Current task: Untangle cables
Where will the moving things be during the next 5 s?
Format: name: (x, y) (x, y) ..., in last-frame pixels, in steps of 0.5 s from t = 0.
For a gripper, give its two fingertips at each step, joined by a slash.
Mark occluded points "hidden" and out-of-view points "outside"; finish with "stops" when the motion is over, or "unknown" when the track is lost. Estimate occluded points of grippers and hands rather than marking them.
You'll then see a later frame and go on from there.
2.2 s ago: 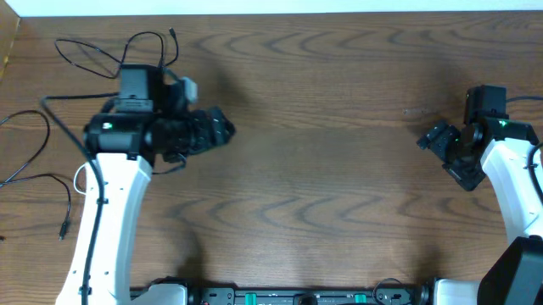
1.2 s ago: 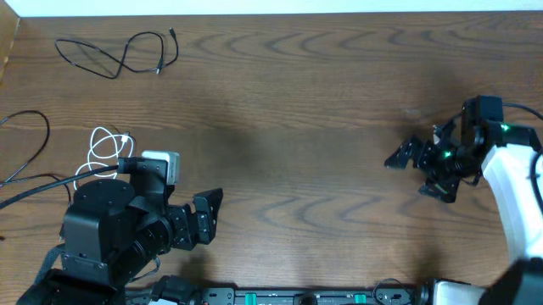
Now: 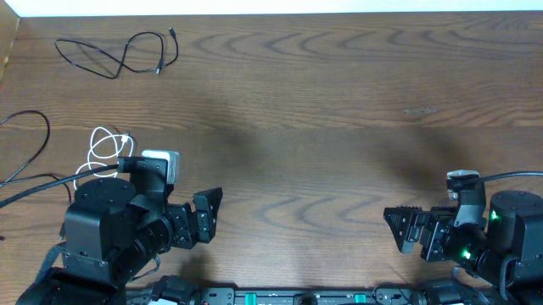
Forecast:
robot's right gripper: (387, 211)/(429, 211) (387, 211)/(429, 211) (389, 210)/(432, 210) (392, 188)/(438, 182) (383, 181)/(428, 167) (377, 175)/(422, 160) (384, 177)/(430, 165) (401, 173)/(447, 167) (407, 171)/(455, 168) stops

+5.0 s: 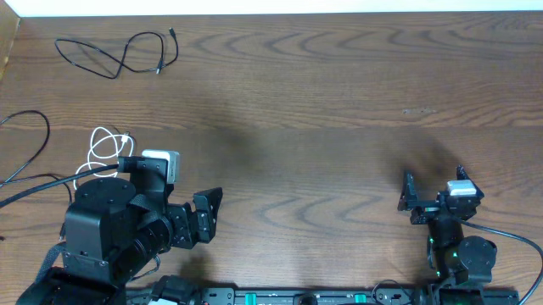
robot's left gripper: (174, 185)/(220, 192) (174, 185)/(220, 192) (174, 185)/(220, 192) (174, 185)/(220, 192) (174, 185)/(220, 192) (174, 196)/(219, 203) (157, 233)/(205, 233) (156, 216)/(203, 217) (175, 190)/(219, 203) (173, 177)/(218, 191) (173, 168)/(217, 180)

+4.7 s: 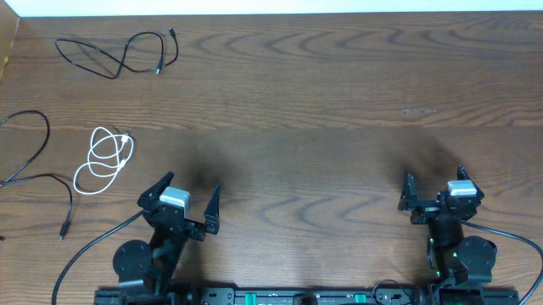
robot's left gripper: (173, 174)/(218, 187) (173, 165)/(217, 177) (168, 168)/(210, 173) (166, 171)/(208, 173) (158, 171)/(202, 173) (153, 173)/(197, 171) stops

